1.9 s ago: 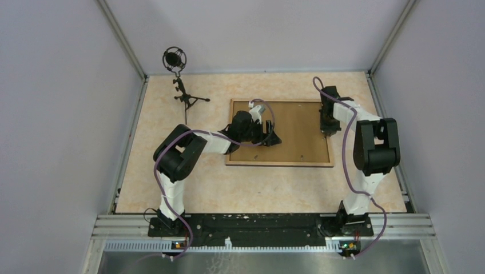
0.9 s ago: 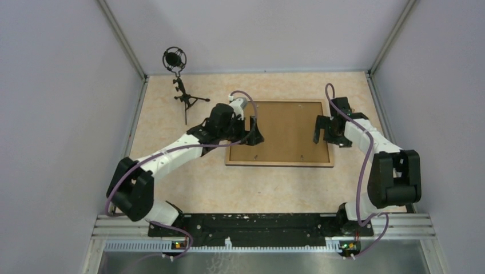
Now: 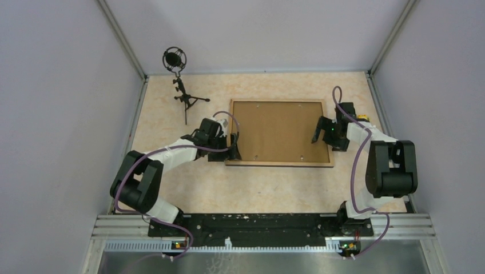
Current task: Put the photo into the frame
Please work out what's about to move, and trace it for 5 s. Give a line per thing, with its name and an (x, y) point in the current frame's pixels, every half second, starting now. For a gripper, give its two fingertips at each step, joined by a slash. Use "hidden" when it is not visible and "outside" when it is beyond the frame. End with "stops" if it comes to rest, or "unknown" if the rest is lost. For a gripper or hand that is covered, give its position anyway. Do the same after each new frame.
wooden picture frame: (279, 132) (276, 142) (274, 149) (274, 149) (275, 150) (275, 152) stops
robot's left gripper: (224, 160)/(241, 158) (238, 171)/(252, 173) (273, 209)/(287, 219) (254, 152)/(271, 158) (221, 147)/(239, 145) (223, 167)/(237, 165) (223, 172)/(237, 169) stops
robot's right gripper: (313, 142)/(332, 149) (315, 135)/(335, 141) (300, 115)/(318, 119) (307, 139)/(326, 146) (305, 143)/(323, 150) (306, 138)/(321, 145) (310, 138)/(321, 149) (312, 139)/(319, 150) (312, 141)/(319, 148) (312, 140)/(319, 144) (311, 140)/(319, 143)

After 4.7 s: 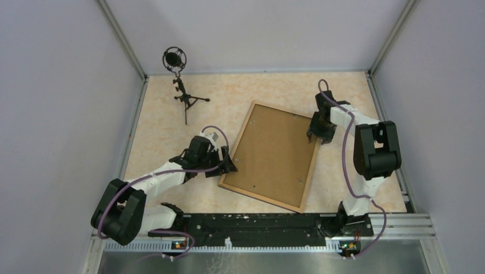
robot's left gripper: (223, 173)/(237, 170) (223, 173)/(237, 170) (223, 173)/(237, 170) (223, 173)/(237, 170) (224, 173)/(239, 170) (235, 184)/(248, 183) (229, 178)/(244, 176) stops
robot's right gripper: (310, 140)/(321, 144) (310, 141)/(319, 143) (313, 142)/(318, 143) (314, 142)/(318, 143) (304, 140)/(318, 142) (285, 124)/(300, 126) (301, 142)/(318, 142) (306, 161)/(319, 161) stops

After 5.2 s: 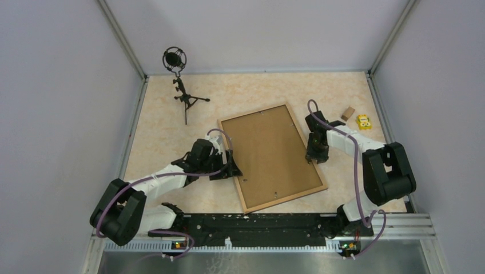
wooden picture frame: (269, 156) (269, 155) (269, 153) (266, 151) (263, 151) (263, 151) (260, 156) (257, 164) stops
robot's left gripper: (228, 176)/(242, 174) (228, 177)/(242, 174) (229, 178)/(243, 176) (253, 197)/(265, 199) (268, 168)/(278, 178) (229, 147)/(247, 148) (224, 149)/(242, 149) (203, 148)/(223, 143) (195, 170)/(213, 162) stops
robot's right gripper: (310, 161)/(317, 163) (311, 163)/(317, 165) (305, 161)/(316, 164) (282, 132)/(299, 132) (283, 121)/(304, 122) (305, 166)/(321, 173) (309, 169)/(310, 169) (310, 159)/(311, 159) (300, 165)/(315, 167) (300, 172)/(312, 174) (302, 174)/(313, 175)

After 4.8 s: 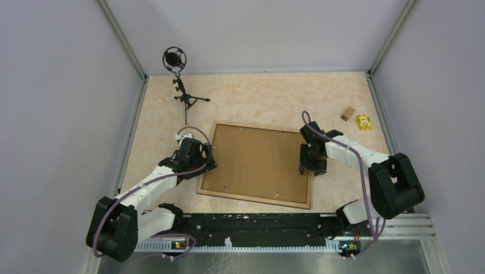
wooden picture frame: (258, 164) (258, 164) (256, 164) (257, 164) (256, 151) (256, 146) (256, 146) (266, 160) stops
robot's left gripper: (198, 172)/(215, 164) (198, 172)/(215, 164) (198, 172)/(215, 165) (203, 170)/(220, 163) (220, 181)/(236, 180) (210, 157)/(229, 156) (207, 147)/(227, 141) (205, 151)/(224, 145) (215, 164)/(232, 161) (217, 169)/(232, 166) (218, 170)/(234, 166)
robot's right gripper: (303, 173)/(314, 174) (305, 174)/(310, 174) (306, 172)/(308, 173) (295, 162)/(311, 165) (282, 119)/(299, 120) (290, 134)/(310, 137) (288, 163)/(297, 166) (307, 158)/(309, 159) (302, 148)/(314, 151) (305, 146)/(317, 148) (304, 143)/(314, 146)

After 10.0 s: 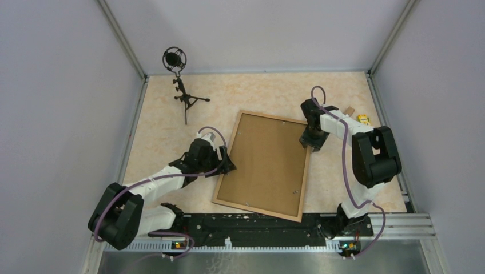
robot's left gripper: (222, 171)/(235, 167) (222, 171)/(236, 168) (222, 171)/(236, 168) (224, 173)/(239, 170) (236, 188)/(250, 188) (223, 167)/(240, 166) (223, 178)/(241, 175) stops
robot's right gripper: (306, 146)/(314, 150) (306, 147)/(313, 151) (311, 148)/(312, 148) (292, 141)/(309, 147) (261, 120)/(279, 121) (297, 138)/(317, 140) (302, 156)/(318, 157) (304, 153)/(314, 154) (304, 156)/(315, 156) (308, 156)/(312, 156) (303, 156)/(313, 155)

